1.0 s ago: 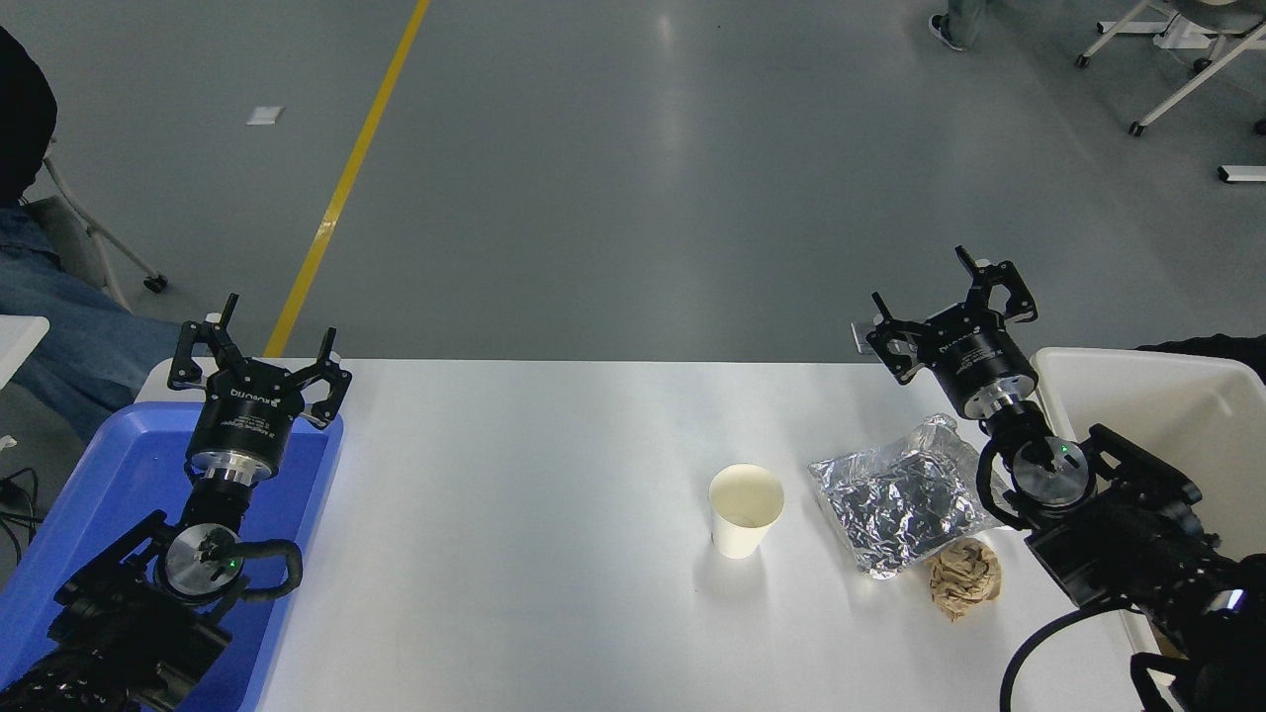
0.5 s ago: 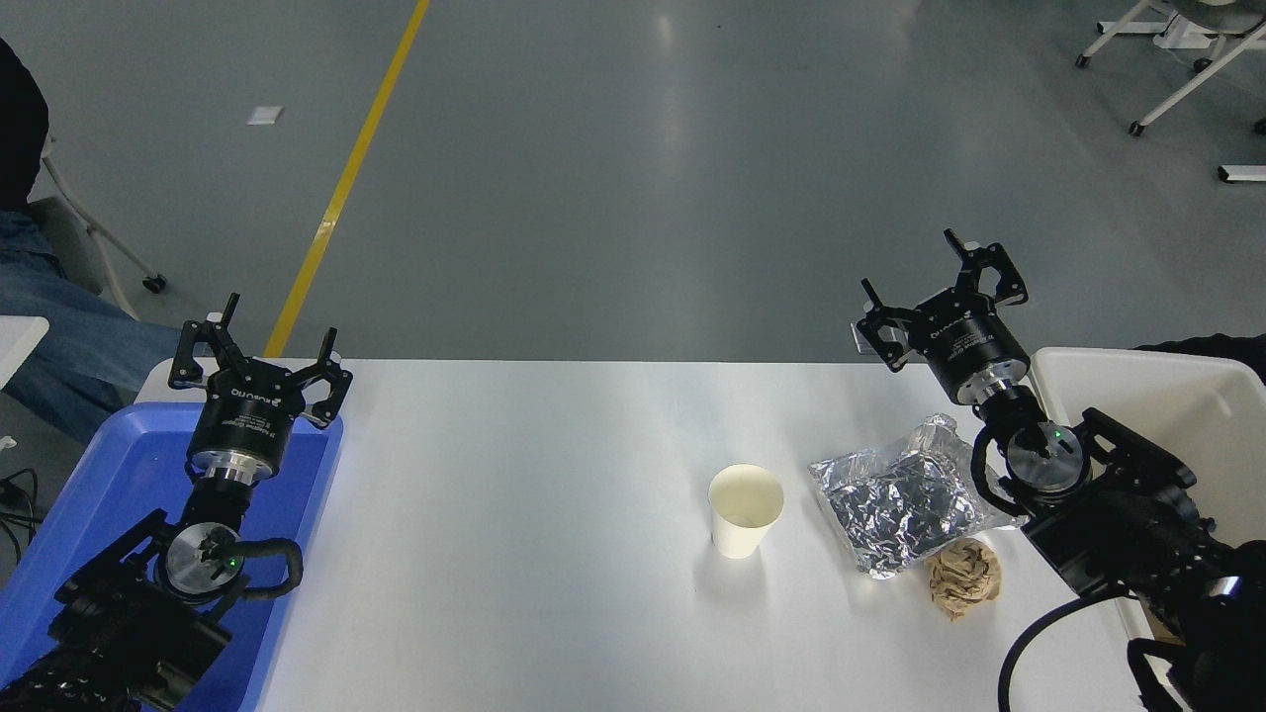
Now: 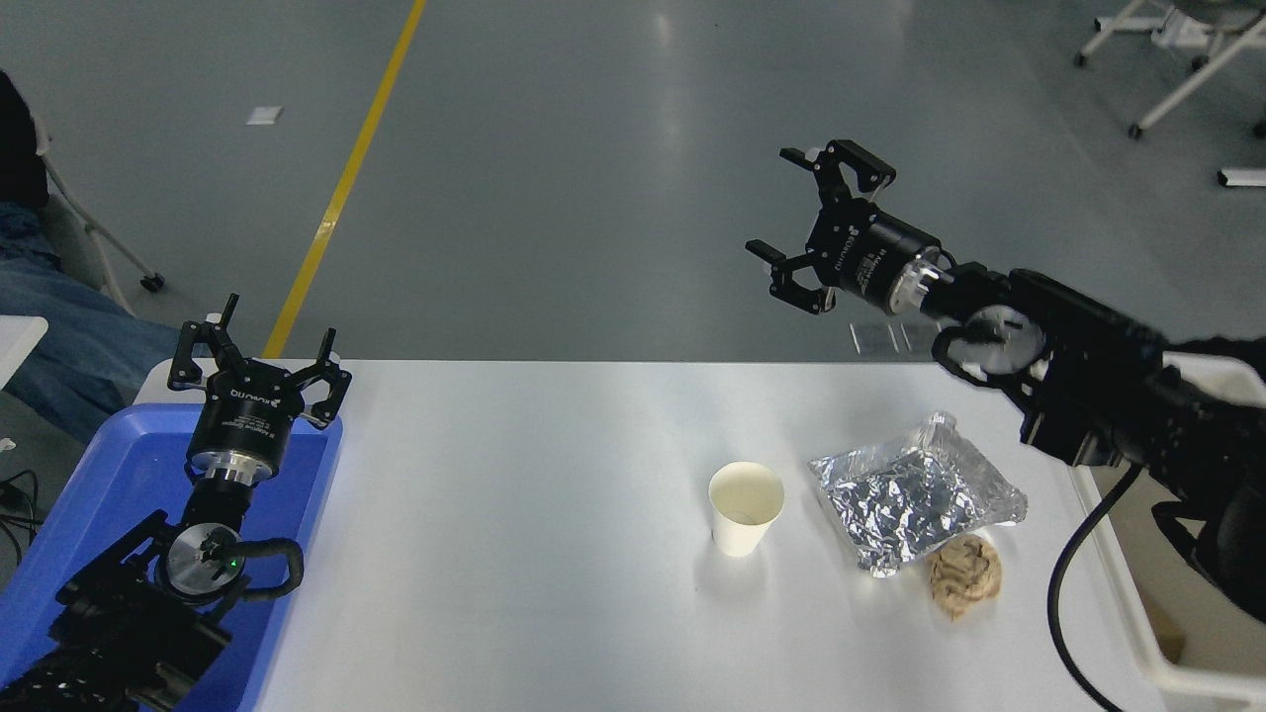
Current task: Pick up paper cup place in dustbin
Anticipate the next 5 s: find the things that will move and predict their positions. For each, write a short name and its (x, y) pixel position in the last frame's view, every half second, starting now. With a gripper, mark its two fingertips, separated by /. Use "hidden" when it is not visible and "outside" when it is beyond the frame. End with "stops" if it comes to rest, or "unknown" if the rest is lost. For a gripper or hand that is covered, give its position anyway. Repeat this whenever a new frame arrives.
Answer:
white paper cup: (746, 508) (746, 508) (746, 508) (746, 508) (746, 508) (746, 508) (746, 508) (744, 503) (780, 414) (832, 242) (997, 217)
robot's right gripper: (781, 156)/(749, 240) (660, 279)/(730, 322) (782, 415)/(877, 393) (799, 408)/(902, 384) (748, 446)/(841, 435) (738, 484)/(816, 478) (782, 512)/(782, 512) (776, 515)/(776, 515) (816, 416)/(816, 416) (871, 244)/(871, 244) (1072, 224)/(1072, 224)

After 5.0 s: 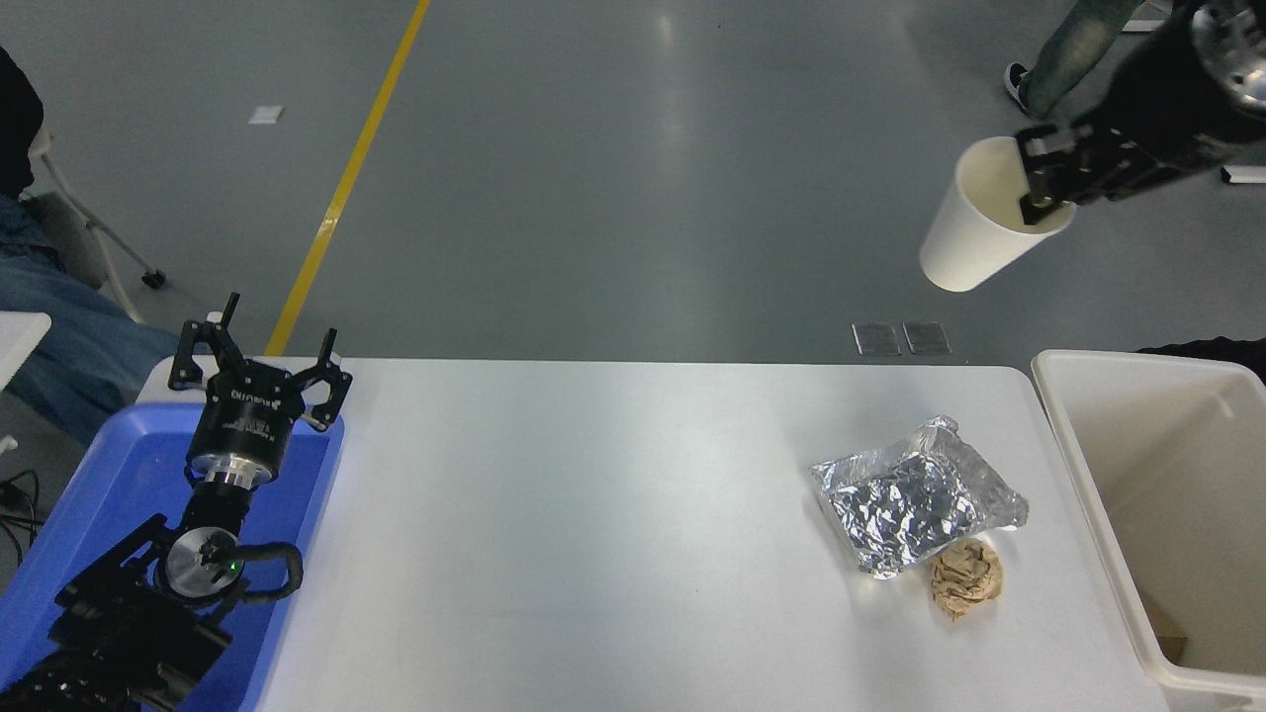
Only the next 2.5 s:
white paper cup: (993, 214) (1182, 356) (1210, 456) (1158, 522) hidden hidden
robot's right gripper: (1061, 223)/(1061, 223) outside (1241, 487)/(1241, 487) (1174, 506)/(1264, 546) (1146, 410)/(1239, 434) (894, 373)/(984, 374)

